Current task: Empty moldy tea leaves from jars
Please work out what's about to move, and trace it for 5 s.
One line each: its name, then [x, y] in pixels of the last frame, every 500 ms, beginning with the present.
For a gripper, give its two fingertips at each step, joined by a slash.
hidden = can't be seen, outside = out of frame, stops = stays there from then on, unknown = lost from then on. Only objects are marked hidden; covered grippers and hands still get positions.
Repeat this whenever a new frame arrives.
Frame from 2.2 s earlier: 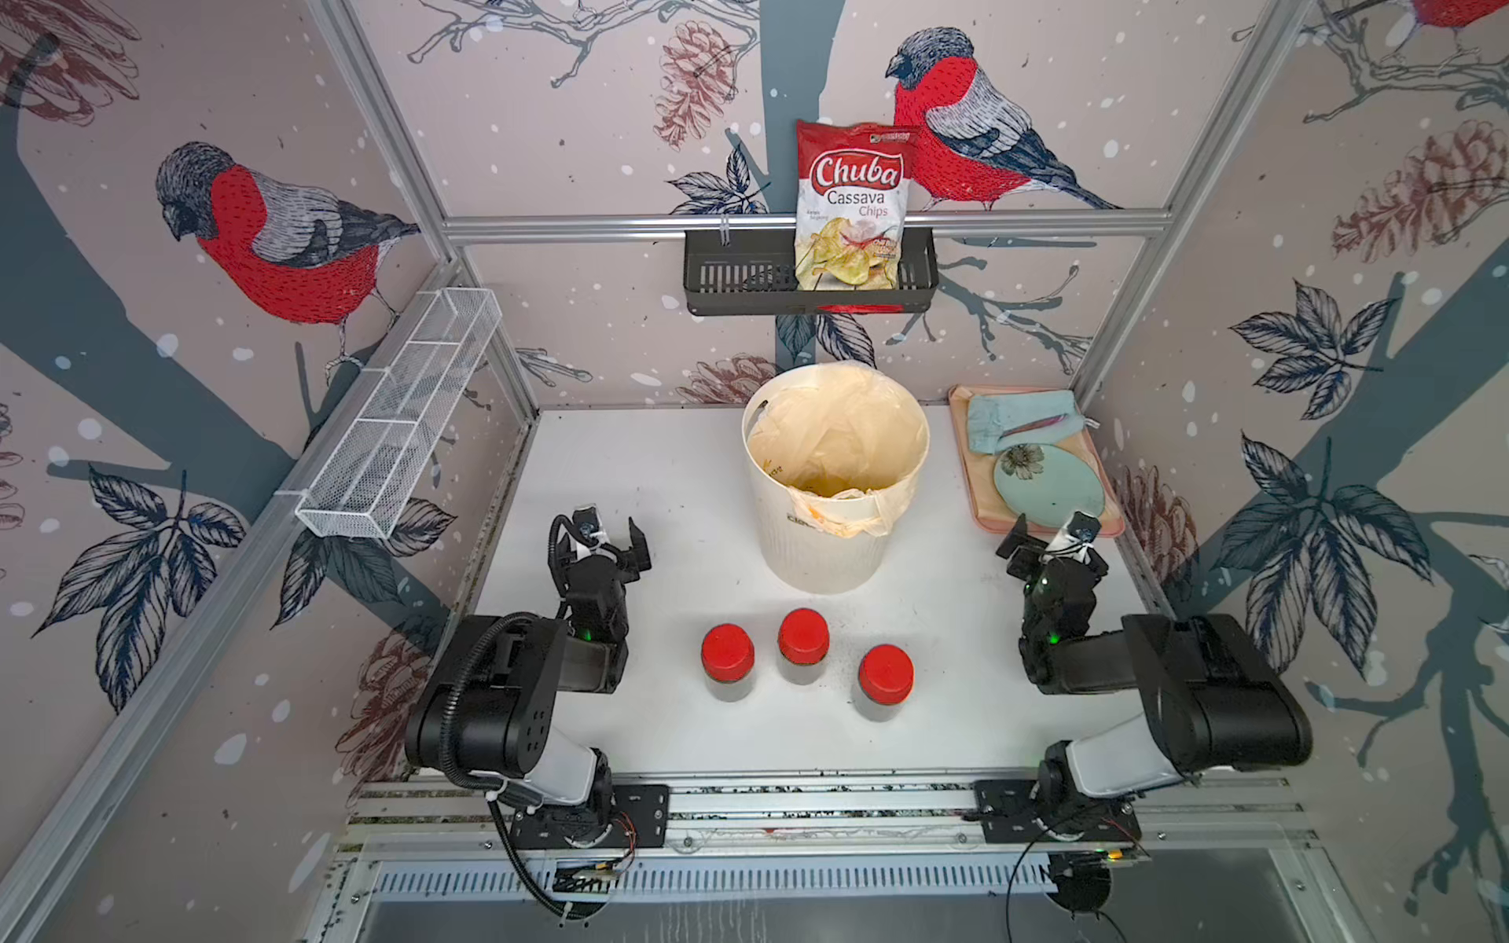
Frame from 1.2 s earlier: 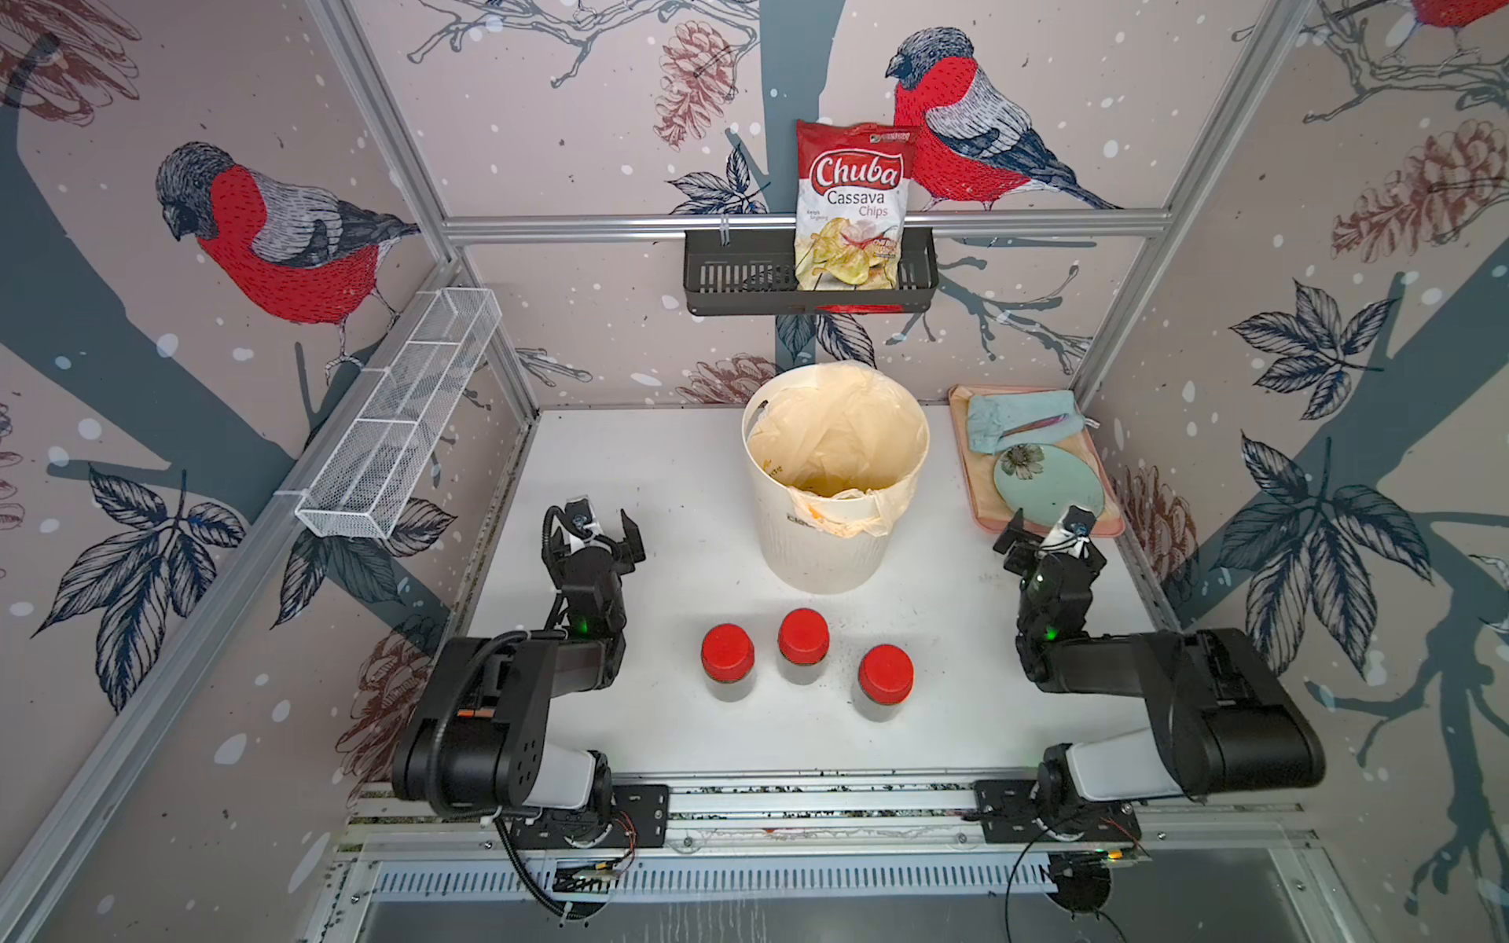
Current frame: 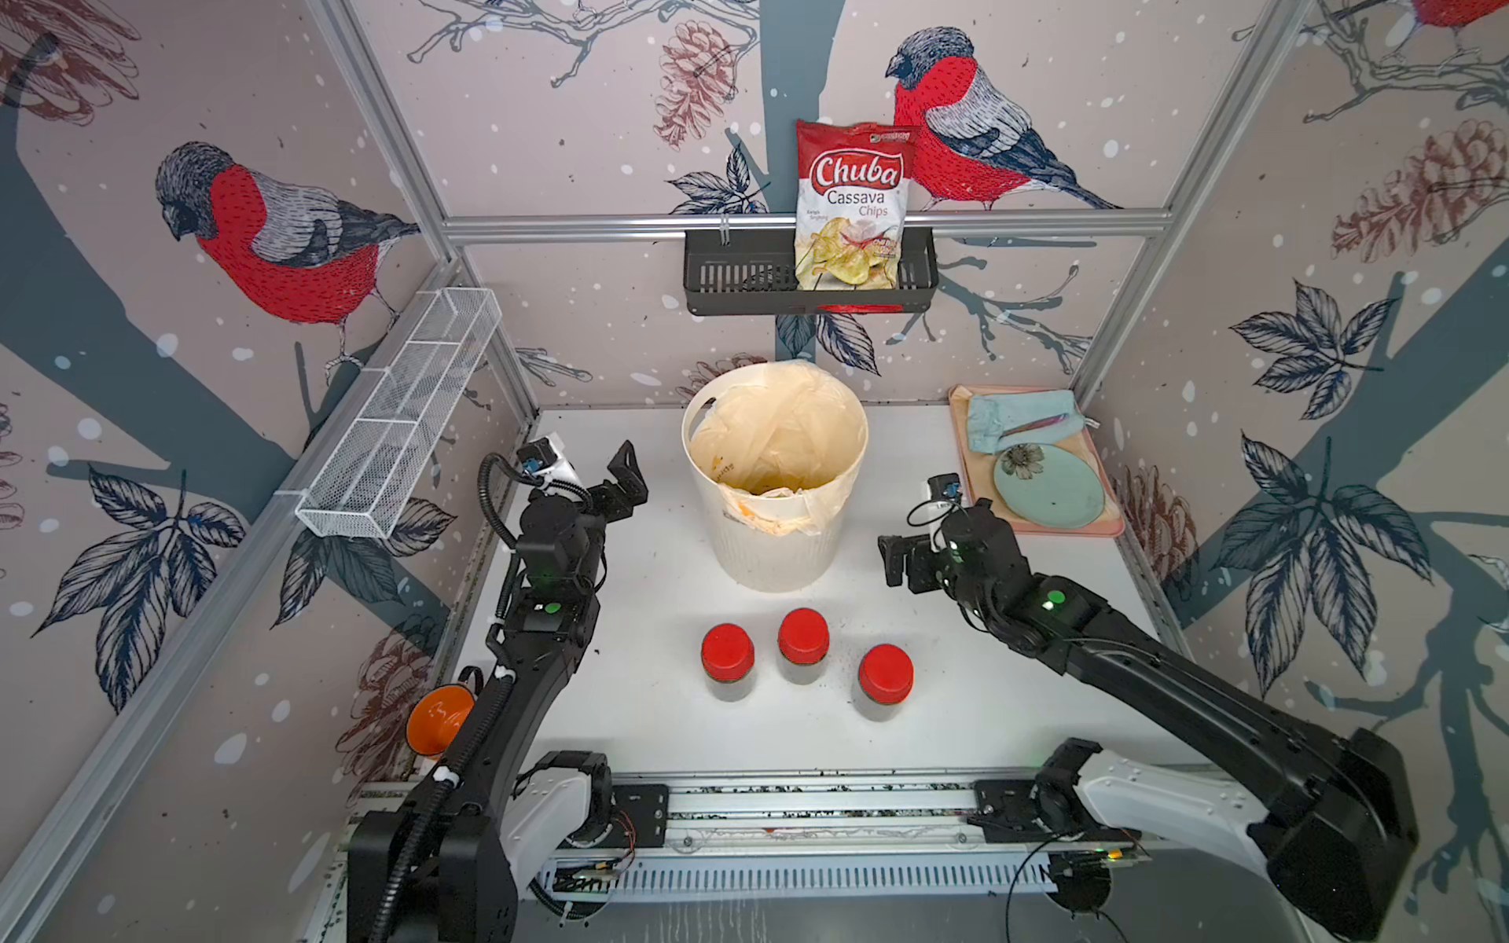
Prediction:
clear jar of tea leaves: [882, 686] [882, 686] [882, 686] [882, 686] [882, 686] [882, 686] [880, 670] [885, 609] [868, 566] [842, 530] [804, 490]
red jar lid: [884, 672] [884, 672] [884, 672] [884, 672] [884, 672] [884, 672] [886, 658] [894, 599] [881, 557] [861, 523] [831, 483]
robot's left gripper: [570, 463]/[627, 445] [582, 463]/[639, 449] [588, 463]/[644, 451] [590, 462]/[645, 452] [590, 463]/[645, 452] [589, 462]/[644, 451] [587, 461]/[643, 451] [593, 462]/[649, 454] [610, 459]/[664, 460] [665, 434]/[711, 475] [713, 415]/[749, 475]
robot's right gripper: [880, 541]/[940, 531] [847, 616]/[898, 587] [849, 653]/[900, 623] [853, 672]/[907, 645] [856, 679]/[909, 656] [859, 682]/[906, 661] [864, 667]/[898, 653] [873, 600]/[912, 589] [853, 564]/[889, 547] [831, 535]/[863, 509] [801, 501]/[828, 470]

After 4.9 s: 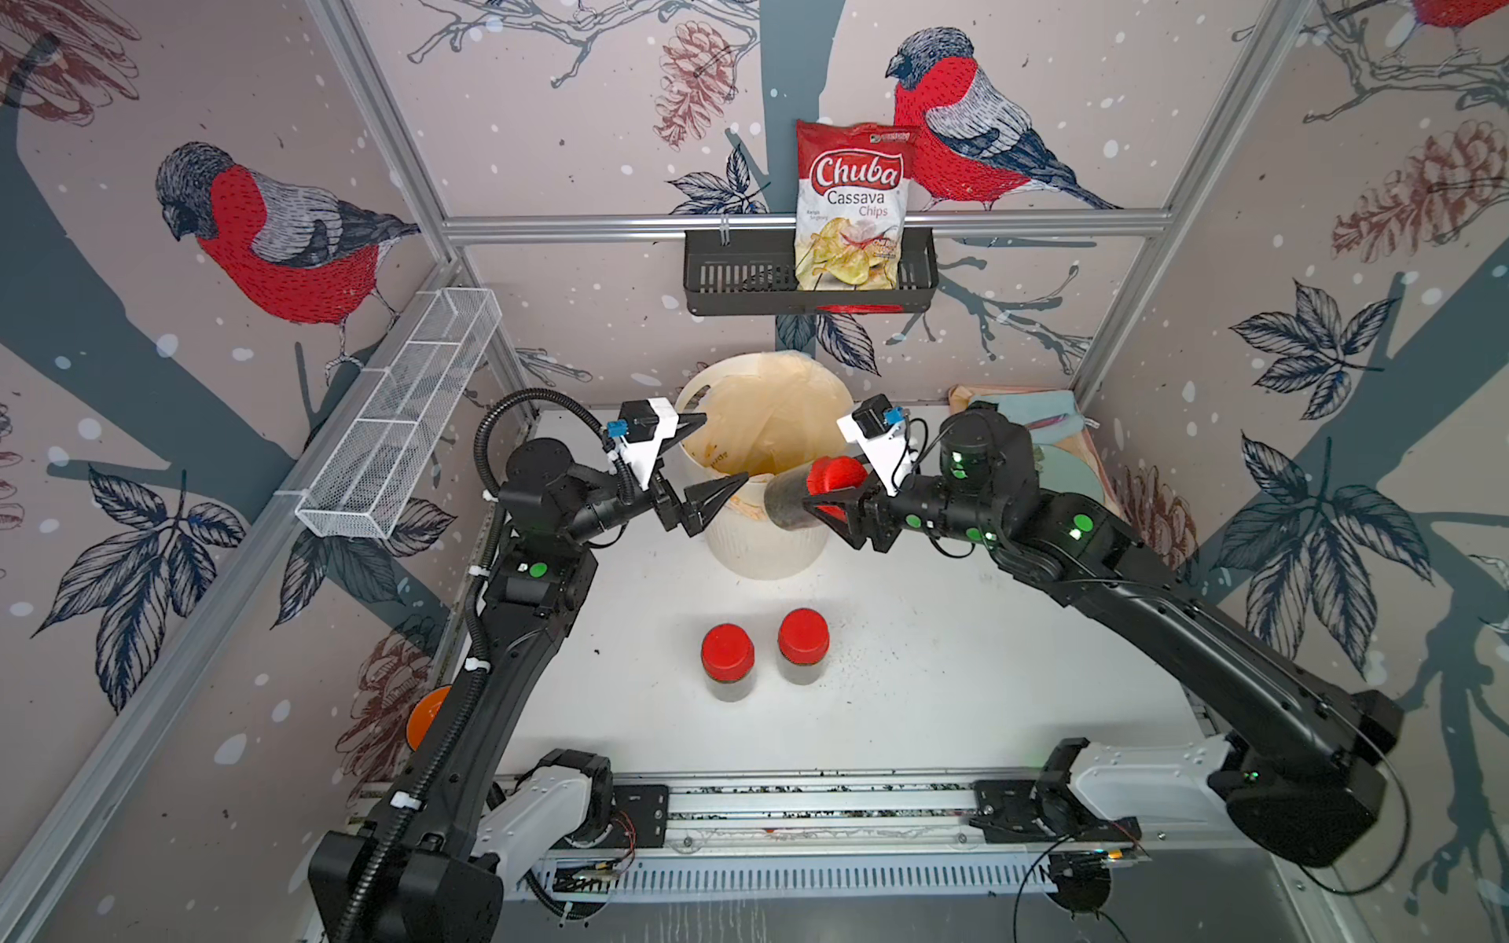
clear jar of tea leaves: [809, 495] [788, 469] [769, 460] [764, 460] stops
red jar lid: [835, 488] [816, 462] [802, 450] [797, 452] [794, 453] [789, 455] stops
robot's left gripper: [706, 417]/[746, 474] [734, 421]/[762, 485] [746, 430]/[767, 494] [753, 436]/[770, 497] [756, 442]/[769, 497] [758, 442]/[770, 502] [762, 446]/[770, 503] stops
robot's right gripper: [806, 502]/[833, 470] [784, 480]/[807, 445] [773, 473]/[790, 435] [767, 478]/[780, 438] [764, 480]/[776, 440] [761, 487]/[770, 444] [761, 489]/[769, 446] [761, 491]/[769, 448] [757, 489]/[768, 435] [758, 488]/[773, 425] [767, 473]/[784, 414]

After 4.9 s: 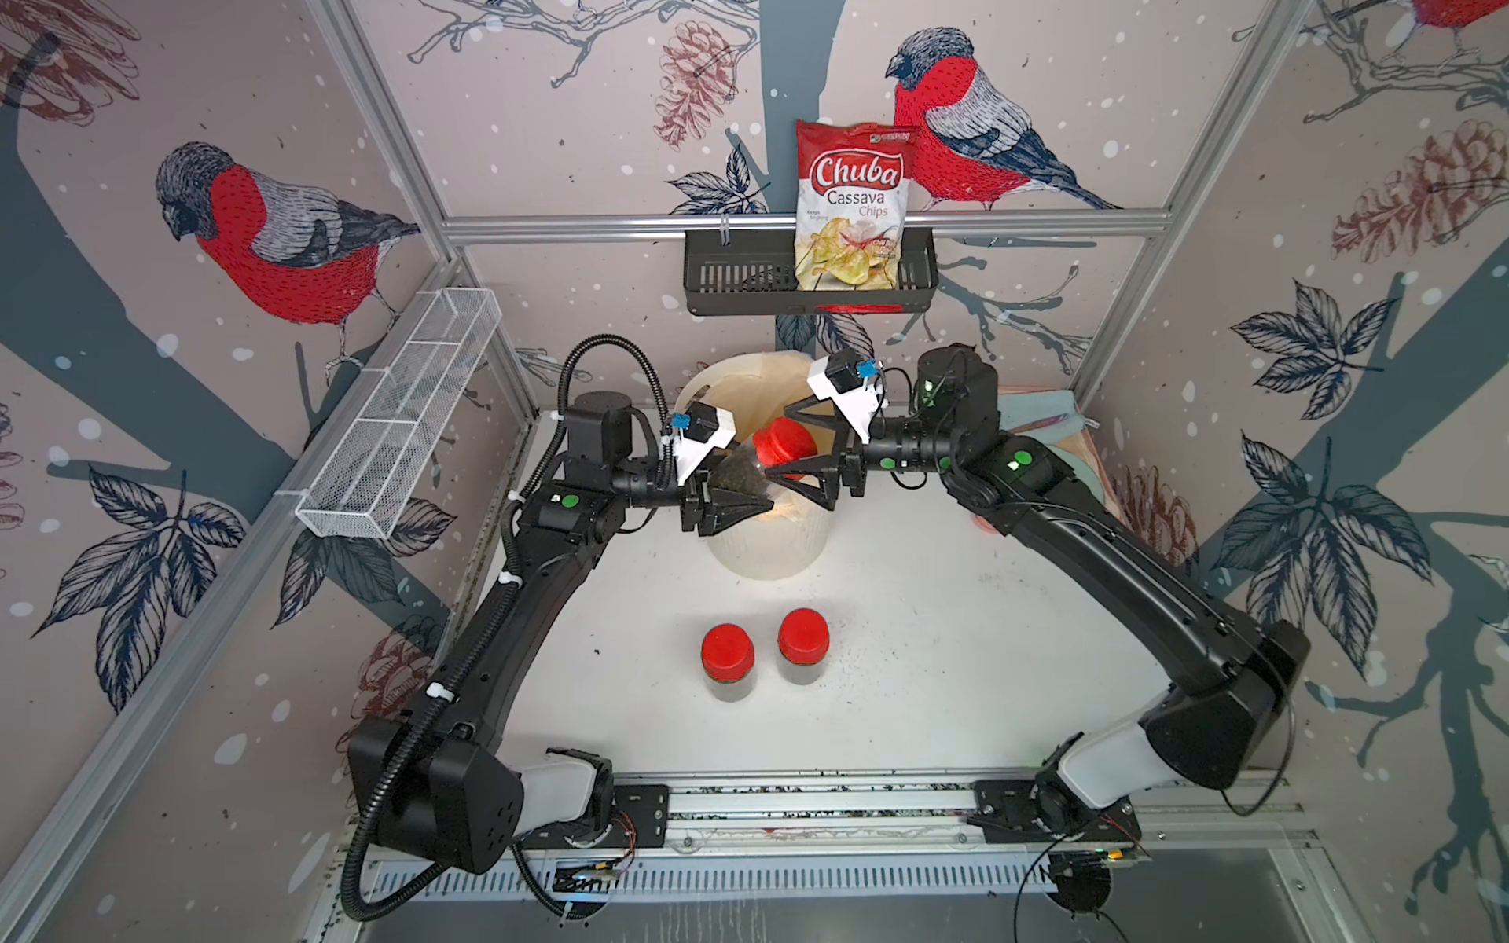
robot's right gripper: [767, 473]/[784, 413] [767, 470]/[783, 413] [768, 467]/[781, 420] [771, 465]/[782, 426] [771, 463]/[780, 423] [777, 474]/[778, 426] [774, 492]/[770, 425] [784, 470]/[793, 397] [797, 438]/[814, 391] [770, 435]/[805, 401] [761, 451]/[797, 418]

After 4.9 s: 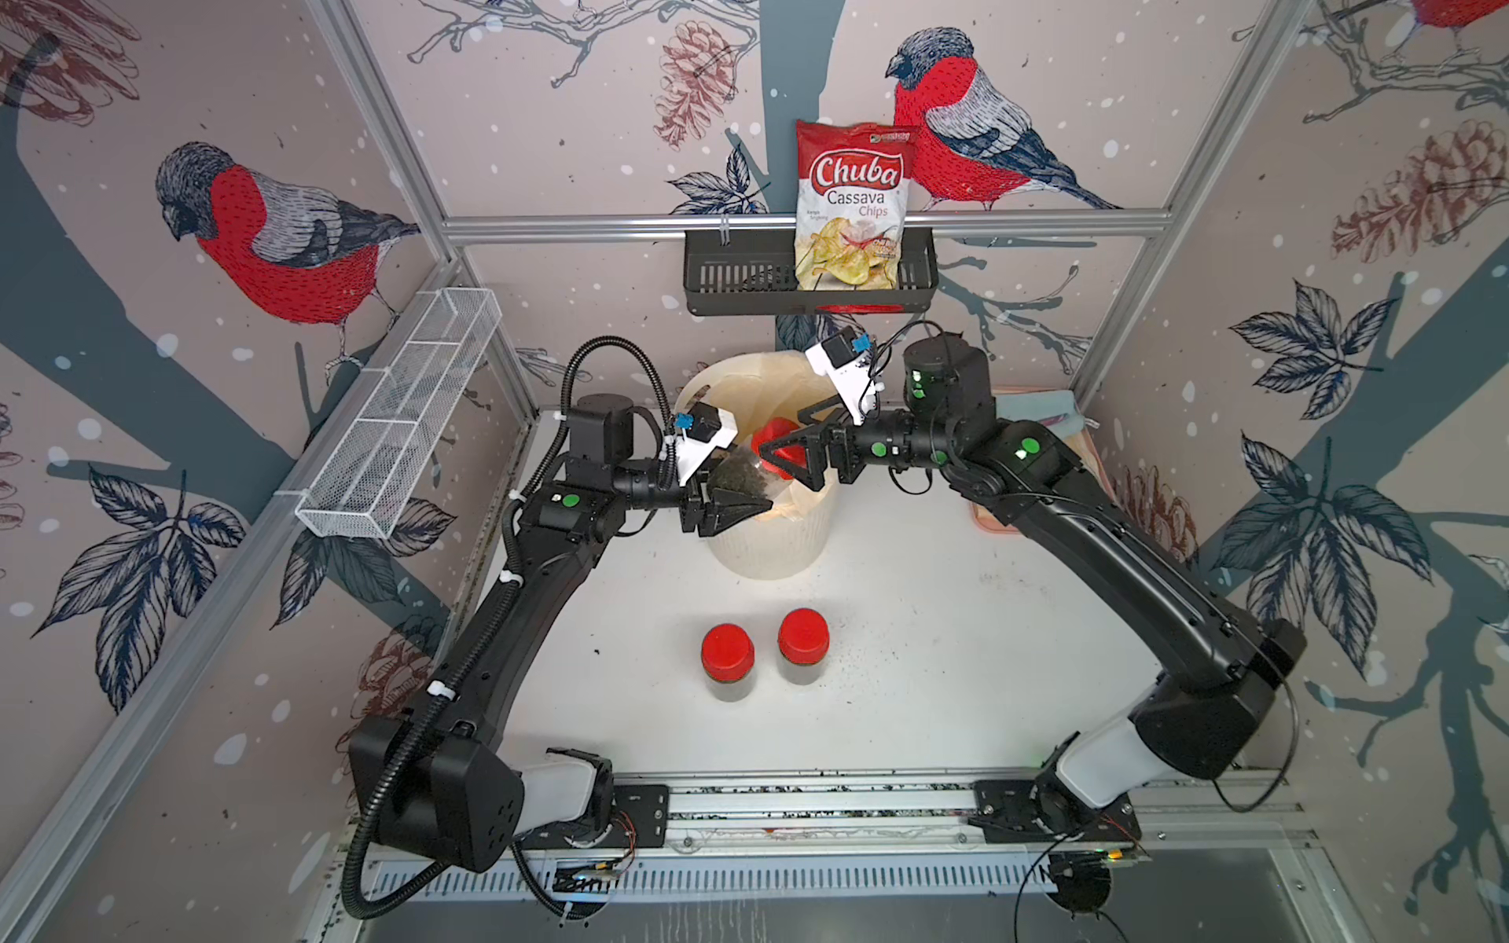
robot's right gripper: [761, 451]/[798, 417] [764, 451]/[797, 420] [768, 450]/[792, 424] [768, 452]/[788, 426] [773, 460]/[785, 423] [772, 471]/[777, 424] [781, 488]/[789, 413] [800, 417]/[824, 372] [766, 439]/[803, 404] [760, 454]/[796, 420] [764, 453]/[787, 427]

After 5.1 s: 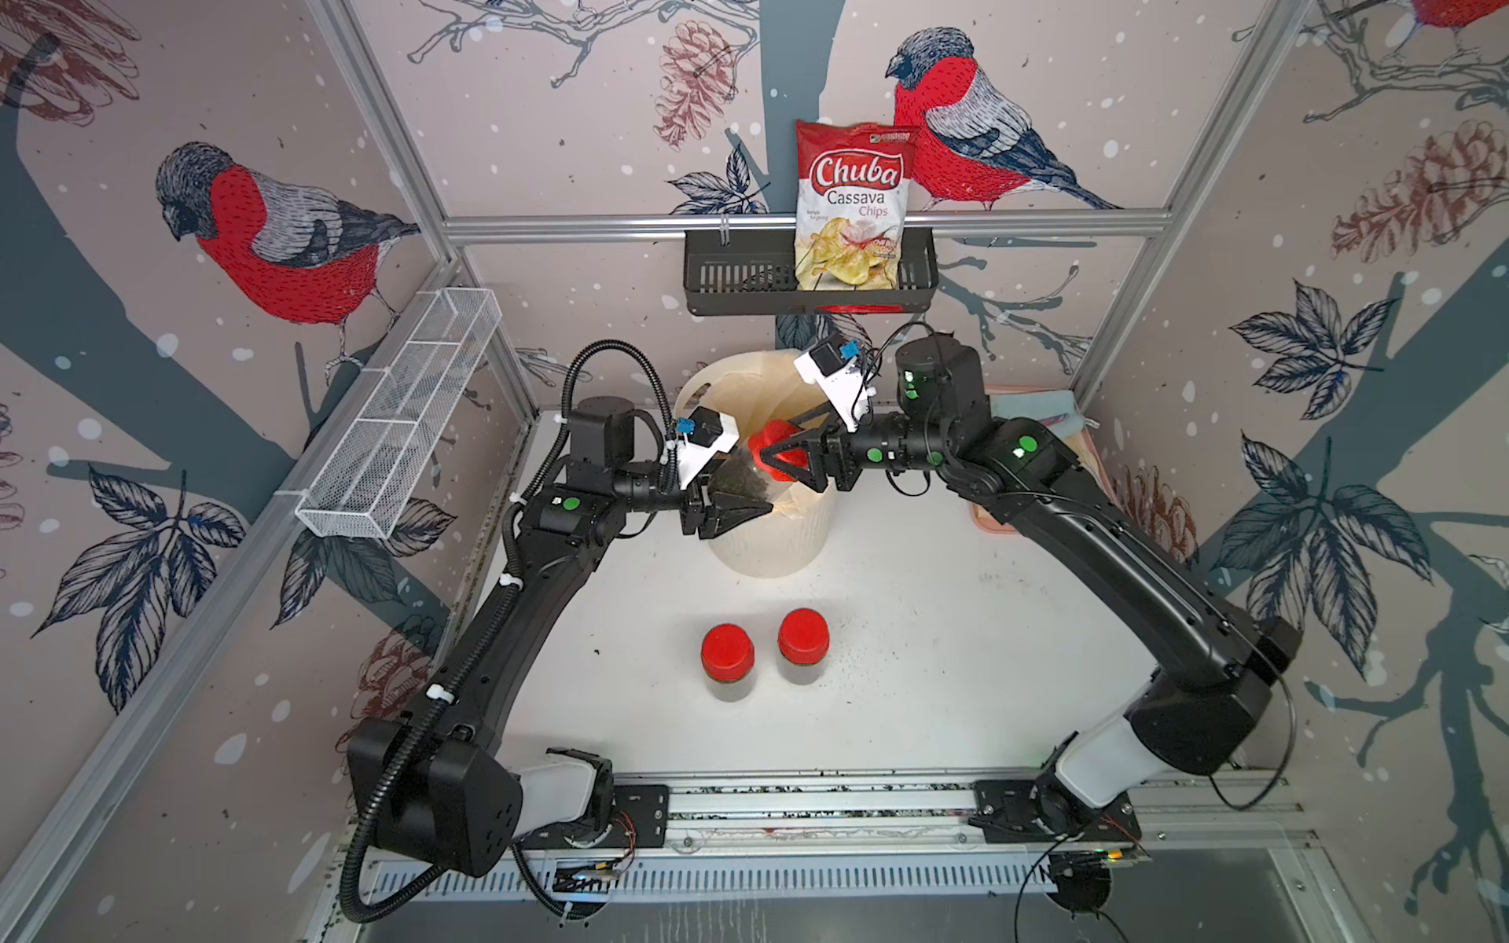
red jar lid: [778, 450] [780, 450] [780, 447] [786, 443] [832, 401] [903, 373] [911, 425] [904, 457] [900, 468] [897, 476] [896, 480]
robot's right gripper: [764, 454]/[787, 427] [774, 461]/[786, 423] [775, 469]/[780, 419] [775, 469]/[778, 418] [811, 434]/[821, 388] [890, 360]/[924, 349] [901, 422]/[937, 423] [887, 449]/[921, 451] [878, 459]/[910, 460] [877, 467]/[909, 469] [877, 470]/[914, 473]

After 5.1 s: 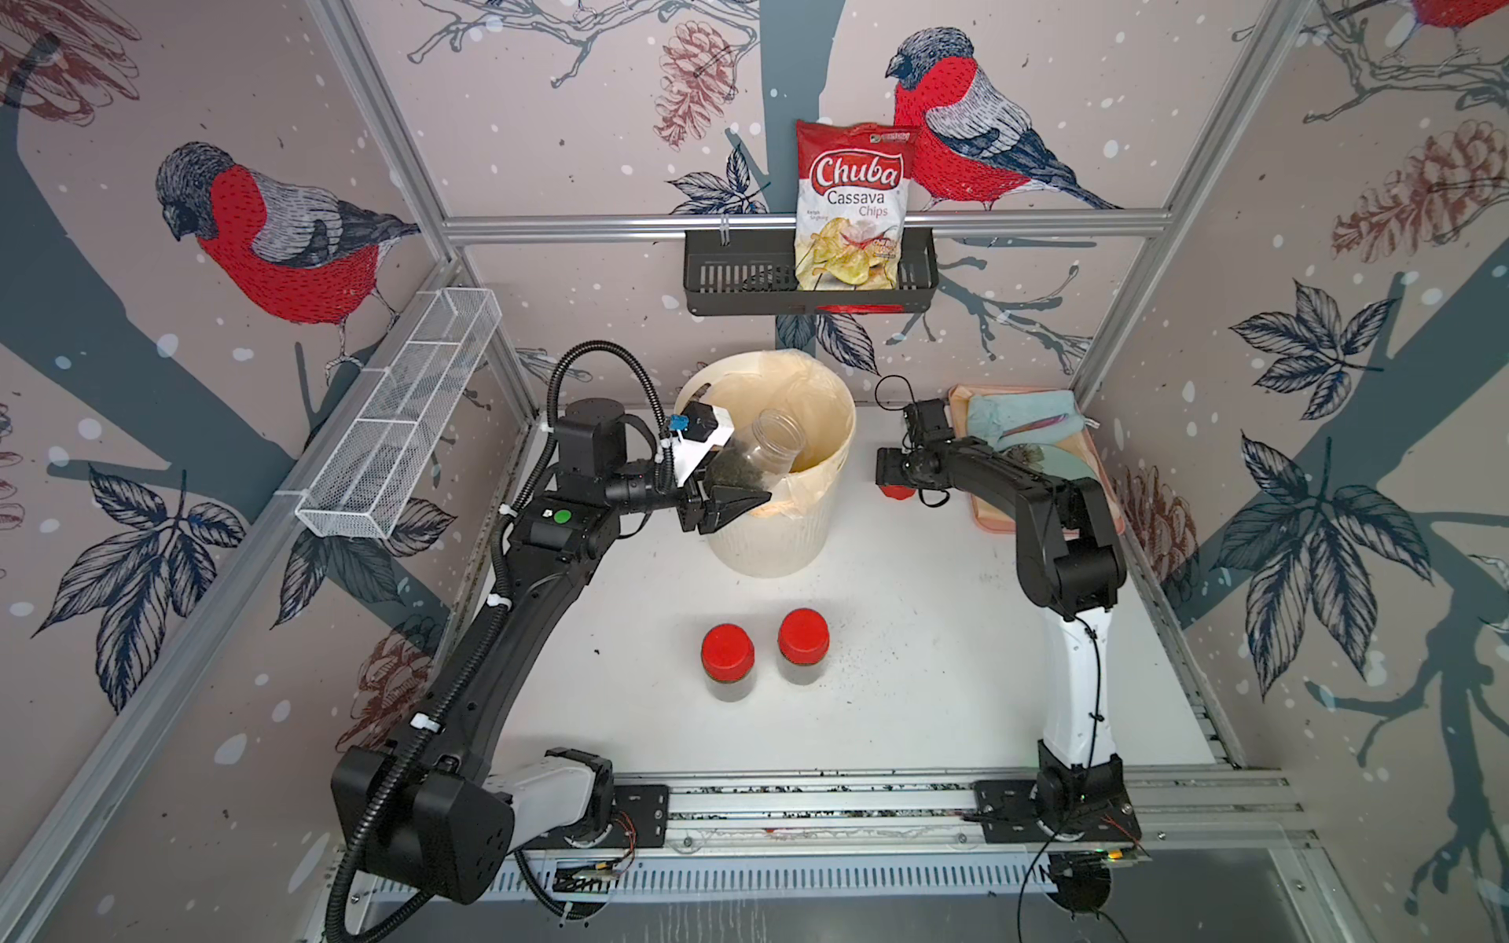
clear jar of tea leaves: [757, 455] [747, 441] [724, 389] [720, 364] [746, 374] [762, 384] hidden hidden hidden hidden hidden
robot's left gripper: [750, 447]/[767, 492] [742, 436]/[763, 480] [704, 377]/[741, 414] [696, 358]/[738, 392] [707, 358]/[740, 398] [715, 352]/[743, 395] [723, 369]/[751, 412] [704, 371]/[726, 414] [714, 379]/[738, 423] [714, 373]/[737, 418] [709, 394]/[729, 439]
robot's right gripper: [877, 471]/[915, 474] [878, 460]/[925, 466] [893, 431]/[943, 439] [909, 419]/[960, 428] [913, 421]/[963, 429] [912, 422]/[962, 430] [910, 424]/[959, 432] stops

